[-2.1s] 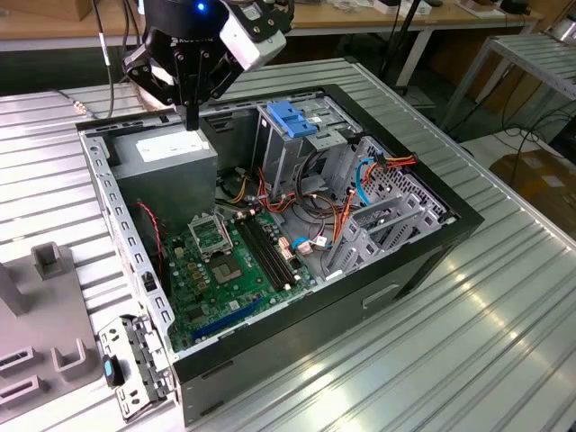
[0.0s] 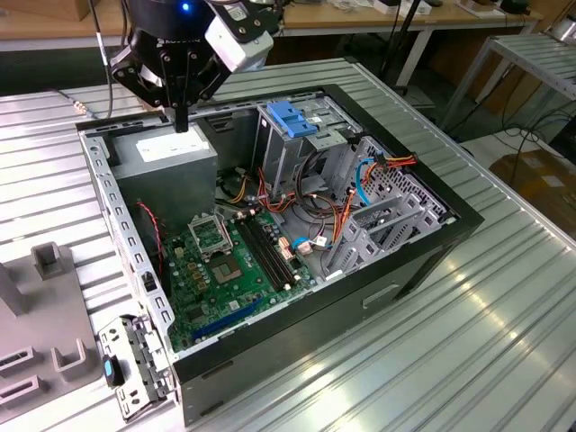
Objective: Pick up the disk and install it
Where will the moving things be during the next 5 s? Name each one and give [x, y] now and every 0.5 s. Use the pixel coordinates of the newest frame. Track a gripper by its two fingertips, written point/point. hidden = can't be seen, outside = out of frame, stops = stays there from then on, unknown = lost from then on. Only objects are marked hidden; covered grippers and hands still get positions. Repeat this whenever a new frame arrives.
gripper: [182, 131]/[181, 132] [180, 132]/[179, 132] [177, 133]/[176, 133] [174, 133]/[174, 133] [171, 134]/[171, 134] [169, 134]/[169, 134] [167, 135]/[166, 135] [164, 135]/[163, 135] [162, 136]/[161, 136] [160, 136]/[159, 136] [157, 137]/[157, 137]

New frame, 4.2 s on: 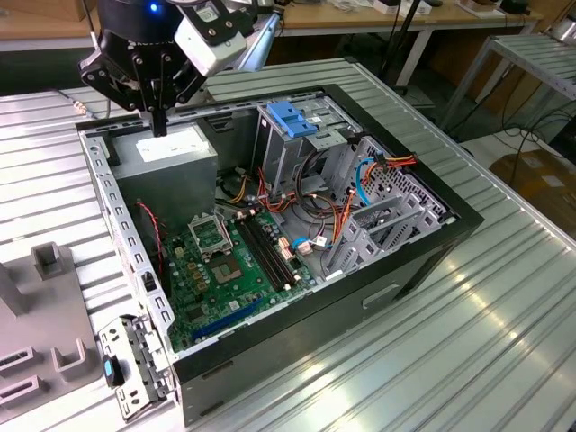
gripper: [161, 136]/[160, 136] [159, 136]/[158, 136] [156, 137]/[156, 137] [155, 137]/[154, 137] [153, 137]/[152, 138] [151, 138]/[150, 138] [148, 138]/[148, 139] [146, 139]/[146, 139] [143, 140]/[142, 140] stops

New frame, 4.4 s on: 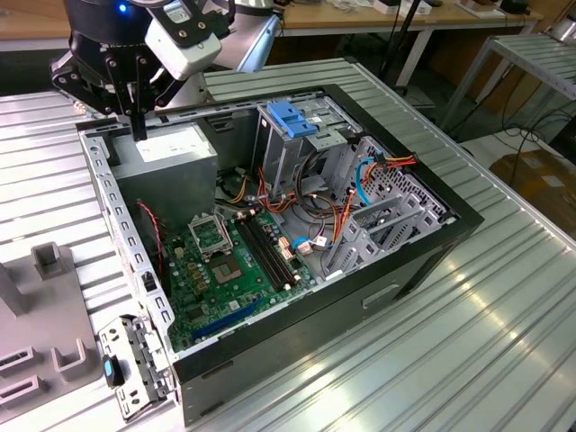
gripper: [142, 140]/[141, 140] [140, 140]/[139, 140] [137, 141]/[137, 141] [135, 141]/[134, 141] [131, 142]/[131, 142] [126, 143]/[125, 143] [121, 144]/[121, 144] [118, 145]/[117, 145] [114, 145]/[113, 145] [109, 146]/[108, 146] [104, 147]/[103, 147]

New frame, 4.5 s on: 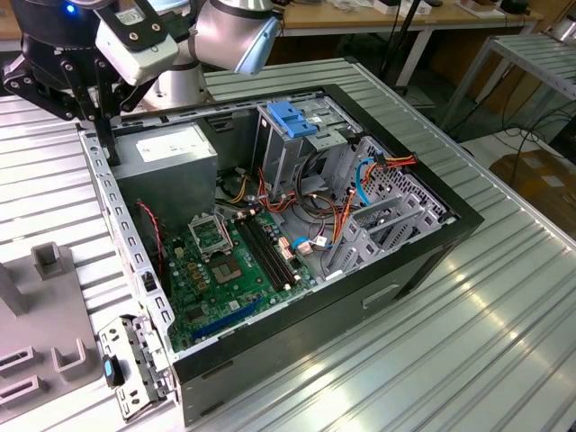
gripper: [109, 146]/[108, 146] [104, 147]/[103, 147] [100, 148]/[99, 148] [96, 149]/[95, 149] [86, 149]/[86, 149] [74, 144]/[73, 144] [58, 142]/[57, 142] [43, 142]/[42, 142] [30, 142]/[29, 142] [9, 144]/[8, 145] outside

